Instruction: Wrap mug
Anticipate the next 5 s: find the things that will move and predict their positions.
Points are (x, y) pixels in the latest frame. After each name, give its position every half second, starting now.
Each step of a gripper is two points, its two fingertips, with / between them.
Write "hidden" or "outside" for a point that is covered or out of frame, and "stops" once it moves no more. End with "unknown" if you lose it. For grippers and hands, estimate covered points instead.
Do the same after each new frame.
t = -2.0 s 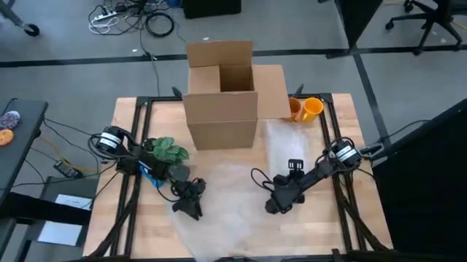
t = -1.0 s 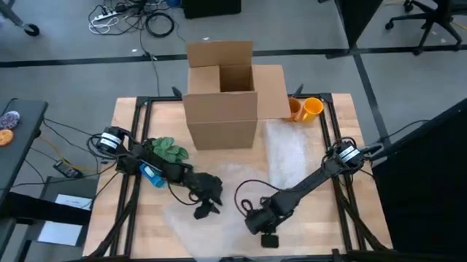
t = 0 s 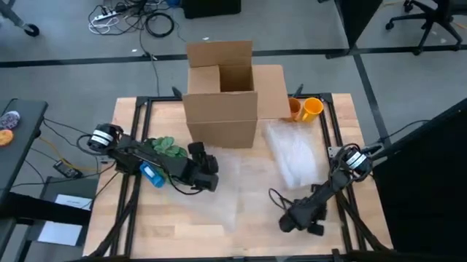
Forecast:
bubble wrap sheet: (204, 186) (215, 195) (220, 196) (226, 184) (228, 171) (221, 157) (215, 143) (214, 132) (208, 115) stops
left gripper: (209, 168)/(209, 171) (215, 177)/(215, 180) (222, 185)/(222, 187) (223, 170)/(223, 172) (220, 156)/(220, 158) (213, 143)/(213, 145) (206, 130)/(207, 131) (197, 115)/(198, 117) (184, 98)/(184, 100) stops
right gripper: (301, 210)/(303, 213) (300, 209)/(302, 213) (295, 209)/(297, 213) (292, 211)/(294, 214) (291, 212)/(293, 216) (293, 211)/(296, 216) (295, 211)/(298, 216) (265, 205)/(270, 216) (254, 187)/(259, 201) (283, 148)/(283, 164) (288, 119)/(288, 133)

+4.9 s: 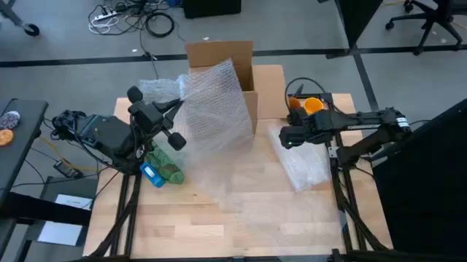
left gripper: (182, 100)/(183, 101) (183, 100)/(184, 102) (183, 101)/(184, 102) (186, 102)/(186, 104) (190, 104)/(190, 106) stops
right gripper: (289, 121)/(289, 135) (284, 111)/(286, 124) (288, 106)/(290, 118) (294, 103)/(297, 115) (298, 101)/(304, 111) (300, 102)/(306, 111) (302, 102)/(308, 111) (302, 103)/(308, 110) (301, 105)/(306, 110) (301, 106)/(305, 109) (306, 104)/(310, 107)

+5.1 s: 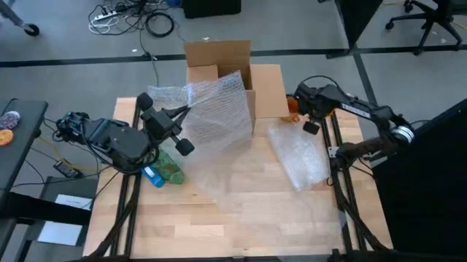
bubble wrap sheet: (209, 120) (209, 124) (210, 156) (198, 142) (194, 131) (195, 123) (194, 147) (192, 173) (192, 186) (214, 199) (211, 198)
yellow mug: (311, 110) (311, 140) (288, 195) hidden hidden (299, 190) (299, 176) (294, 179) (279, 215) (290, 225) (288, 223)
left gripper: (190, 107)/(190, 108) (190, 110)/(190, 111) (197, 148)/(197, 151) (181, 125)/(185, 131) (171, 109)/(176, 115) (165, 97)/(171, 102) (170, 105)/(175, 112) (186, 131)/(190, 138) (215, 175)/(215, 180) (219, 178)/(218, 184) (220, 175)/(220, 179)
right gripper: (307, 104)/(312, 107) (310, 136)/(314, 138) (290, 190)/(294, 194) (296, 197)/(299, 200) (297, 197)/(301, 200) (296, 193)/(301, 196) (296, 178)/(300, 181) (292, 180)/(296, 183) (282, 210)/(286, 213) (293, 219)/(296, 223) (290, 218)/(294, 221)

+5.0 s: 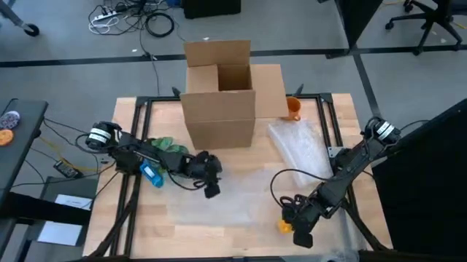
bubble wrap sheet: (211, 198) (204, 185) (204, 168) (206, 171) (202, 174) (200, 173) (202, 171) (204, 173) (205, 175) (188, 180) (181, 189)
yellow mug: (288, 223) (287, 222) (286, 221) (286, 220) (285, 219) (289, 223) (291, 224) (289, 223) (287, 221) (298, 190) (287, 180)
stack of bubble wrap sheets: (300, 153) (300, 153) (300, 153) (300, 153) (300, 153) (300, 153) (300, 153) (299, 153) (297, 154) (293, 152) (289, 149)
left gripper: (220, 175)/(220, 179) (203, 160)/(204, 163) (196, 143)/(198, 145) (207, 157)/(209, 160) (225, 182)/(226, 185) (220, 169)/(222, 171) (207, 160)/(209, 163) (215, 168)/(217, 171) (234, 173)/(236, 176) (216, 187)/(218, 190) (212, 187)/(215, 190)
right gripper: (290, 218)/(294, 221) (289, 216)/(293, 220) (289, 215)/(293, 219) (289, 214)/(292, 218) (288, 214)/(291, 217) (291, 217)/(295, 221) (294, 219)/(297, 223) (292, 217)/(295, 221) (289, 215)/(293, 219) (296, 192)/(300, 195) (285, 183)/(289, 186)

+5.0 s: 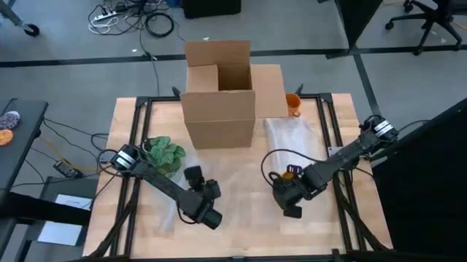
yellow mug: (287, 180) (284, 172) (280, 163) (305, 153) (278, 151) hidden (280, 143) (276, 146) (274, 160) (290, 210) (288, 218)
stack of bubble wrap sheets: (289, 149) (289, 148) (288, 147) (289, 147) (290, 144) (303, 139) (294, 141) (283, 144) (274, 148) stops
left gripper: (212, 187)/(215, 190) (225, 193)/(227, 195) (238, 198)/(240, 201) (230, 194)/(232, 196) (226, 194)/(228, 197) (220, 195)/(222, 198) (219, 196)/(221, 199) (216, 199)/(218, 201) (211, 202)/(214, 204) (208, 205)/(211, 207) (209, 206)/(212, 208)
right gripper: (285, 183)/(289, 186) (282, 174)/(286, 176) (279, 165)/(284, 167) (300, 155)/(305, 158) (278, 152)/(282, 155) (286, 147)/(290, 150) (279, 146)/(283, 148) (273, 148)/(277, 151) (273, 161)/(276, 164) (289, 205)/(293, 209) (289, 213)/(293, 216)

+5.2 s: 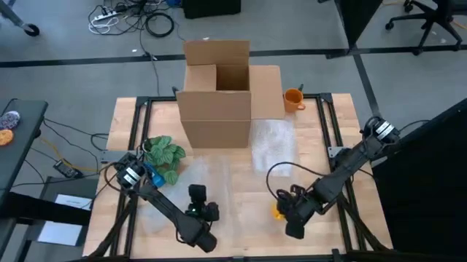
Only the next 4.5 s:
yellow mug: (282, 210) (300, 221) (293, 170) (291, 150) (285, 170) (283, 187) (282, 187) (277, 177) (277, 180) (278, 183)
stack of bubble wrap sheets: (274, 147) (280, 148) (281, 148) (282, 145) (274, 141) (269, 139) stops
left gripper: (211, 206)/(214, 208) (213, 208)/(216, 210) (215, 208)/(218, 210) (216, 206)/(219, 209) (217, 196)/(221, 202) (214, 187)/(220, 196) (210, 184)/(219, 195) (220, 194)/(228, 200) (238, 210)/(244, 212) (247, 217)/(253, 226)
right gripper: (285, 206)/(289, 210) (301, 217)/(305, 220) (292, 172)/(296, 175) (288, 153)/(292, 155) (283, 171)/(287, 174) (282, 187)/(286, 190) (282, 189)/(286, 191) (276, 183)/(283, 181) (274, 191)/(285, 185) (277, 195)/(288, 188)

